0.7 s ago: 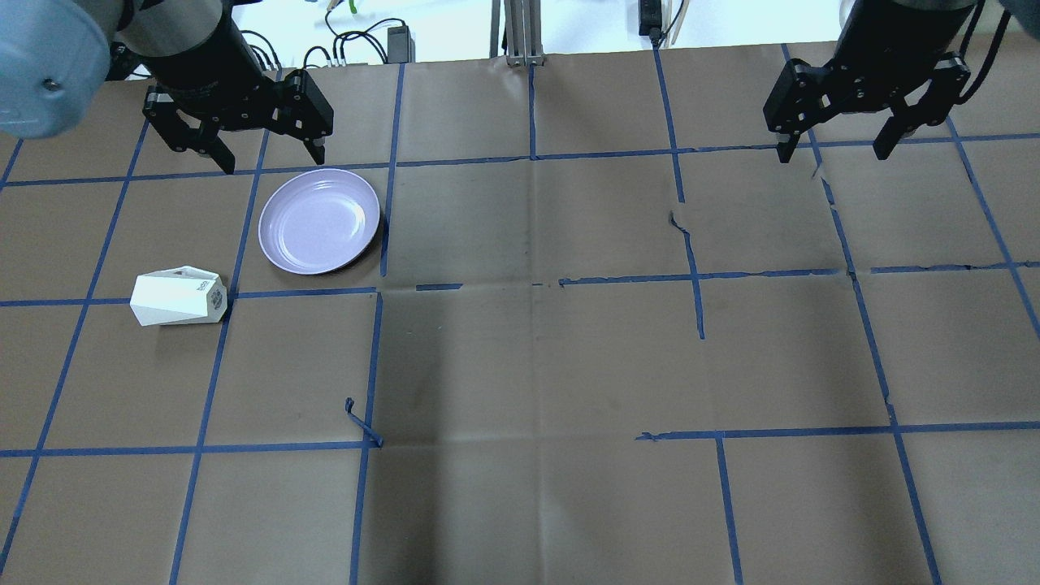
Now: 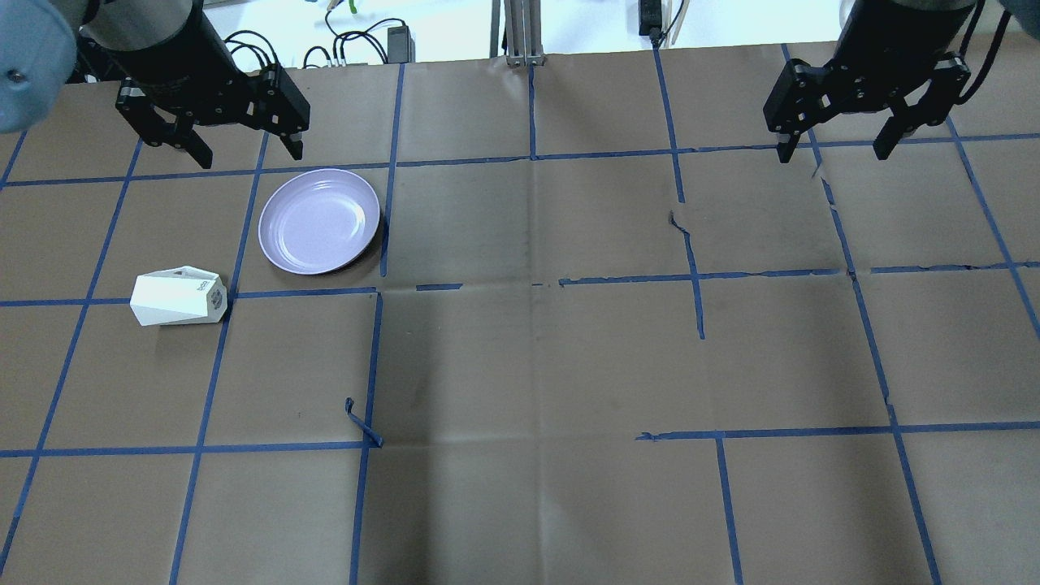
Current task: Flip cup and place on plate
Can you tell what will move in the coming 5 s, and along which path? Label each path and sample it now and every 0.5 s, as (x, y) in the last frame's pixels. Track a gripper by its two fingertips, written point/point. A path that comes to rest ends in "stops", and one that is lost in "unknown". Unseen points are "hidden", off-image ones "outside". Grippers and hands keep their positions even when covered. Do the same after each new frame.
white faceted cup: (179, 297) (179, 297) (179, 297) (179, 297) (179, 297) (179, 297) (180, 294) (175, 265) (174, 231) (235, 199) (283, 189)
robot's left gripper: (209, 159)/(291, 151) (103, 152)/(183, 155) (26, 202)/(88, 194) (53, 249)/(86, 242) (110, 268)/(128, 260) (158, 288)/(168, 276) (169, 288)/(172, 282) (156, 259)/(157, 257) (175, 216)/(178, 214) (244, 182)/(248, 182) (309, 177)/(314, 179)

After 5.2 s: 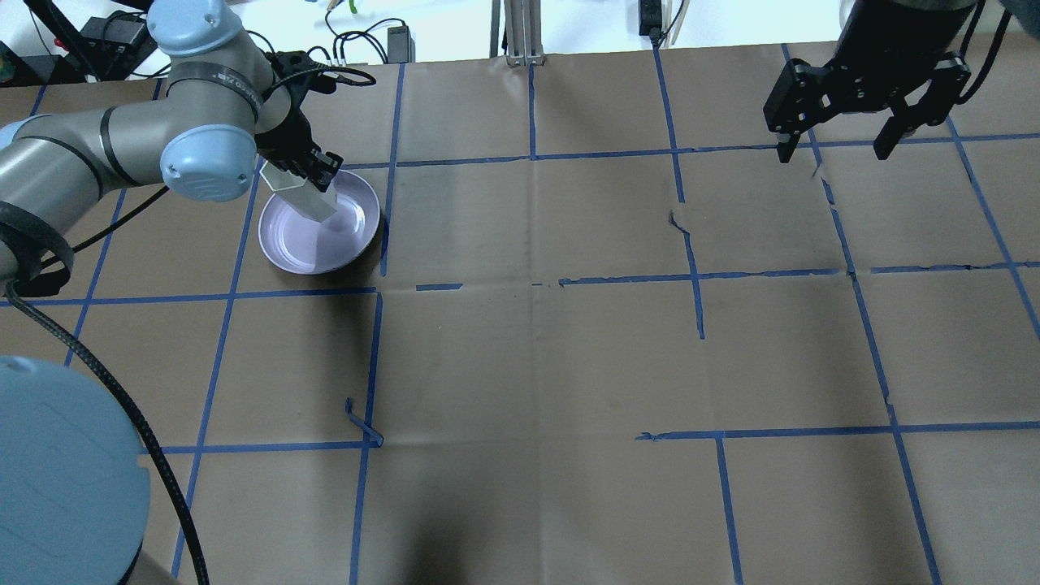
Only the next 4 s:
white faceted cup: (301, 190) (310, 214) stops
robot's left gripper: (321, 187)/(326, 188) (330, 209)/(334, 210) (310, 212)/(332, 220) (282, 186)/(337, 202) (258, 156)/(329, 161) (242, 148)/(323, 149) (235, 155)/(318, 155) (230, 192)/(314, 192) (230, 203)/(314, 203)

